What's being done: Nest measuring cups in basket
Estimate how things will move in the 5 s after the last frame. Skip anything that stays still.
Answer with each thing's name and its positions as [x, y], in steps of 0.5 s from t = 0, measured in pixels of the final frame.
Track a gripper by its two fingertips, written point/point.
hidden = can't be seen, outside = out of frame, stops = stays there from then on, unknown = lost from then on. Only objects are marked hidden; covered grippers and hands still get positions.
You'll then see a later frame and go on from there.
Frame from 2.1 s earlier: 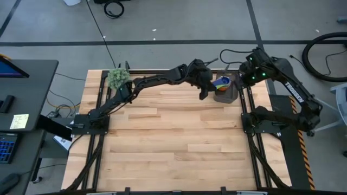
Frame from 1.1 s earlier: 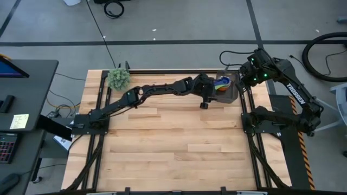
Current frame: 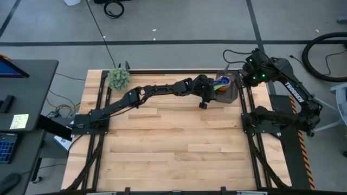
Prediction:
dark gray basket: [226, 87] [226, 87] [226, 87] [224, 86] [222, 85] [218, 84] [209, 84] [205, 87] [203, 93] stops
robot's left gripper: [218, 94]/[217, 99] [218, 93]/[217, 98] [218, 93]/[217, 98] [218, 93]/[217, 98] [216, 93]/[215, 98] [214, 95]/[213, 98] [214, 98]/[214, 98] [210, 101]/[210, 101] [206, 111]/[205, 112] [205, 109]/[204, 111] [205, 96]/[205, 99]
robot's right gripper: [242, 85]/[242, 85] [243, 90]/[243, 90] [239, 92]/[239, 92] [238, 91]/[238, 91] [237, 92]/[237, 92] [237, 92]/[237, 92] [236, 92]/[237, 92] stops

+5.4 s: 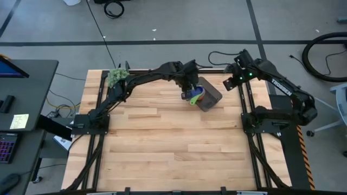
blue measuring cup: [195, 93] [195, 93] [195, 93] [195, 93] [197, 96] [198, 99] [194, 98] [192, 96] [192, 97] [194, 99] [197, 101]
robot's left gripper: [191, 88]/[191, 89] [186, 96]/[186, 96] [186, 94]/[186, 94] [184, 98]/[184, 98] [187, 102]/[187, 102] [195, 104]/[195, 104] [190, 101]/[190, 101] [185, 97]/[185, 97] [185, 98]/[185, 98] [189, 101]/[189, 101] [192, 106]/[192, 106]
robot's right gripper: [226, 86]/[226, 86] [218, 84]/[218, 84] [220, 85]/[220, 85] [218, 89]/[218, 89] [216, 92]/[216, 92] [215, 92]/[215, 92] [215, 92]/[215, 92] stops

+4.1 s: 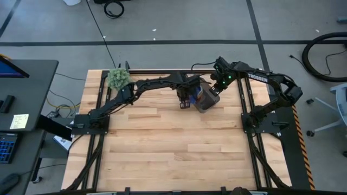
blue measuring cup: [192, 97] [195, 99] [197, 102] [196, 103] [195, 103] [194, 102] [193, 101] [193, 102] [194, 104] [198, 105] [199, 103]
robot's left gripper: [185, 99]/[185, 99] [190, 102]/[190, 102] [192, 107]/[192, 107] [192, 111]/[192, 111] [186, 110]/[186, 110] [187, 111]/[187, 111] [184, 107]/[184, 107] [185, 110]/[185, 110] [188, 113]/[188, 113] [195, 112]/[195, 112] [190, 109]/[190, 109]

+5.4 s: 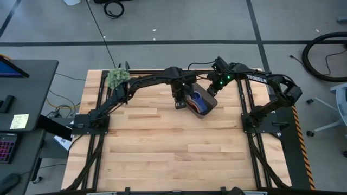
dark gray basket: [200, 100] [200, 100] [204, 98] [211, 96] [215, 96] [217, 95] [217, 95] [216, 95] [222, 92] [226, 89] [227, 88]
blue measuring cup: [198, 101] [198, 101] [202, 100] [207, 97] [209, 95] [211, 94] [211, 94] [211, 93] [216, 89] [221, 87] [223, 85]
orange measuring cup: [194, 101] [194, 101] [198, 100] [205, 96] [208, 95] [210, 94] [210, 94] [209, 93] [215, 89] [219, 86] [221, 84]
robot's left gripper: [181, 103]/[181, 103] [180, 106]/[180, 106] [190, 104]/[190, 104] [197, 98]/[197, 98] [203, 93]/[203, 93] [202, 88]/[202, 88] [200, 85]/[200, 85] [198, 82]/[198, 82] stops
robot's right gripper: [208, 92]/[208, 92] [210, 81]/[210, 81] [216, 73]/[216, 73] [224, 70]/[224, 70] [225, 73]/[225, 73] [226, 88]/[227, 88] [220, 94]/[220, 94] [218, 86]/[218, 86] [225, 81]/[225, 81] [228, 76]/[228, 76] [230, 74]/[230, 74]

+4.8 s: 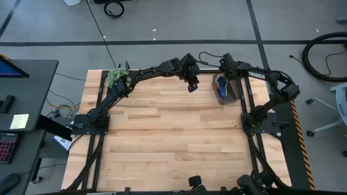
blue measuring cup: [222, 86] [224, 84] [224, 83] [224, 83] [224, 83] [224, 82] [225, 81] [226, 79] [227, 77] stops
robot's left gripper: [199, 82]/[199, 82] [199, 83]/[199, 83] [198, 81]/[198, 81] [203, 84]/[203, 84] [212, 86]/[212, 87] [209, 82]/[209, 82] [203, 79]/[203, 79] [201, 75]/[201, 75] stops
robot's right gripper: [230, 75]/[230, 75] [230, 73]/[230, 73] [230, 71]/[230, 71] [232, 76]/[232, 76] [234, 86]/[234, 86] [231, 102]/[231, 102] [223, 105]/[223, 105] [220, 99]/[220, 99] [219, 94]/[219, 94] [208, 84]/[208, 84] [208, 81]/[208, 81]

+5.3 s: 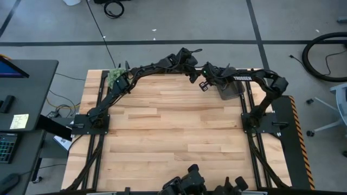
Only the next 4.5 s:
robot's left gripper: [201, 75]/[201, 75] [201, 74]/[201, 75] [199, 67]/[199, 67] [181, 51]/[181, 51] [143, 59]/[143, 59] [107, 76]/[107, 76] [68, 81]/[68, 82] [60, 105]/[60, 105] [77, 110]/[77, 110] [106, 100]/[106, 101]
robot's right gripper: [210, 80]/[210, 80] [217, 77]/[217, 77] [212, 66]/[212, 66] [223, 49]/[223, 49] [242, 65]/[242, 65] [266, 75]/[266, 75] [269, 81]/[269, 81] [249, 85]/[249, 85] [247, 88]/[247, 88] [241, 92]/[241, 92]

